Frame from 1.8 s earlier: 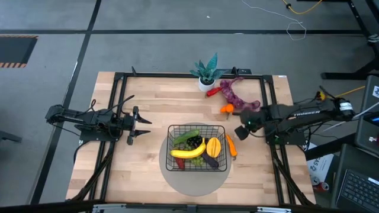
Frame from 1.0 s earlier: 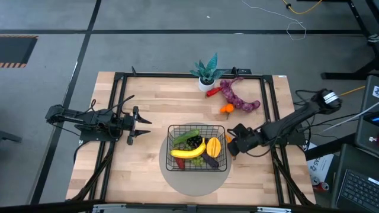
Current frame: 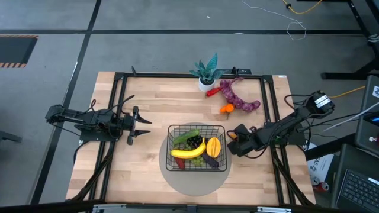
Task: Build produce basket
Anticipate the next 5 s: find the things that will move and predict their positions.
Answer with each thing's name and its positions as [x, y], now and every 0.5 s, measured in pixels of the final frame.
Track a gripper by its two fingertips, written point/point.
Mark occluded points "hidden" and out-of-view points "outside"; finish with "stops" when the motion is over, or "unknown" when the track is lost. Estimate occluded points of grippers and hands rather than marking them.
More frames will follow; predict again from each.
orange chili pepper: [235, 142] [234, 130] [221, 131] [207, 137] [206, 137] [207, 140] [208, 143] stops
robot's right gripper: [236, 140]/[238, 139] [248, 121]/[249, 120] [213, 128]/[214, 126] [199, 137]/[200, 134] [199, 136]/[200, 132] [198, 138]/[200, 129] [199, 130]/[204, 121] [225, 89]/[232, 83] [233, 99]/[239, 95] [219, 108]/[224, 104] [226, 110]/[231, 106]

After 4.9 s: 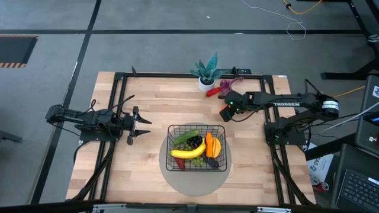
cluster of small oranges: [226, 109] [216, 110] [210, 112] [208, 112] [208, 112] [208, 112] [208, 112] [206, 109] [196, 112] [194, 136] [193, 138]
robot's right gripper: [225, 110]/[230, 107] [228, 118]/[233, 114] [222, 113]/[227, 109] [214, 108]/[218, 104] [211, 110]/[215, 106] [210, 110]/[214, 106] [211, 109]/[213, 107] [211, 107]/[211, 107] [202, 105]/[202, 104] [200, 135]/[199, 134] [201, 139]/[200, 138]

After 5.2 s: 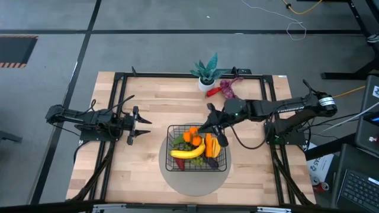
cluster of small oranges: [192, 136] [193, 138] [190, 144] stops
string of purple onions: [236, 98] [236, 98] [236, 98] [236, 98] [237, 98] [239, 103] [246, 124] stops
robot's right gripper: [198, 133]/[198, 131] [194, 133]/[193, 130] [194, 126]/[193, 120] [229, 91]/[233, 87] [236, 91]/[241, 88] [235, 105]/[240, 102] [244, 125]/[248, 122] [228, 95]/[232, 91] [220, 93]/[222, 89] [215, 95]/[216, 90] [217, 96]/[218, 91]

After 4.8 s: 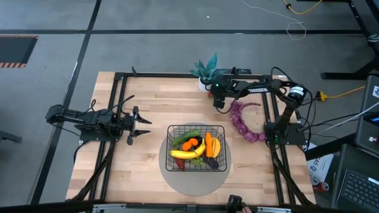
red chili pepper: [216, 92] [216, 93] [217, 93] hidden hidden hidden hidden hidden hidden [206, 99] [198, 104]
robot's right gripper: [216, 94]/[218, 90] [220, 103]/[221, 99] [222, 102]/[222, 98] [209, 96]/[213, 91] [210, 94]/[218, 90] [211, 94]/[219, 91] [220, 101]/[227, 96] [222, 102]/[226, 100] [224, 105]/[227, 103] [211, 105]/[213, 103] [205, 107]/[206, 104]

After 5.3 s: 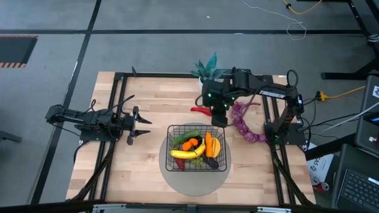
red chili pepper: [203, 111] [200, 122] [197, 133] [194, 144] [195, 146] [201, 153] [206, 160] stops
robot's right gripper: [213, 117]/[214, 112] [216, 138]/[215, 133] [211, 151]/[210, 146] [209, 151]/[209, 146] [209, 152]/[209, 147] [210, 155]/[210, 148] [210, 155]/[209, 148] [216, 144]/[217, 137] [220, 129]/[221, 122] [229, 104]/[232, 98] [245, 72]/[250, 66]

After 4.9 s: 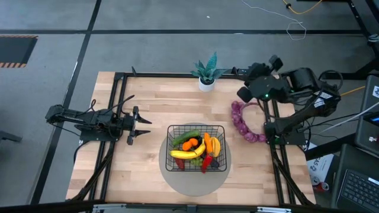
string of purple onions: [245, 123] [245, 123] [245, 123] [245, 123] [244, 122] [240, 118] [235, 113] [225, 102] [218, 101] [211, 106] [204, 112]
robot's right gripper: [243, 74]/[248, 68] [257, 69]/[263, 66] [245, 99]/[250, 96] [244, 111]/[249, 110] [239, 114]/[244, 113] [239, 114]/[241, 114] [229, 104]/[229, 104] [221, 95]/[222, 95] [215, 93]/[215, 92] [206, 93]/[206, 93] [203, 107]/[202, 106]

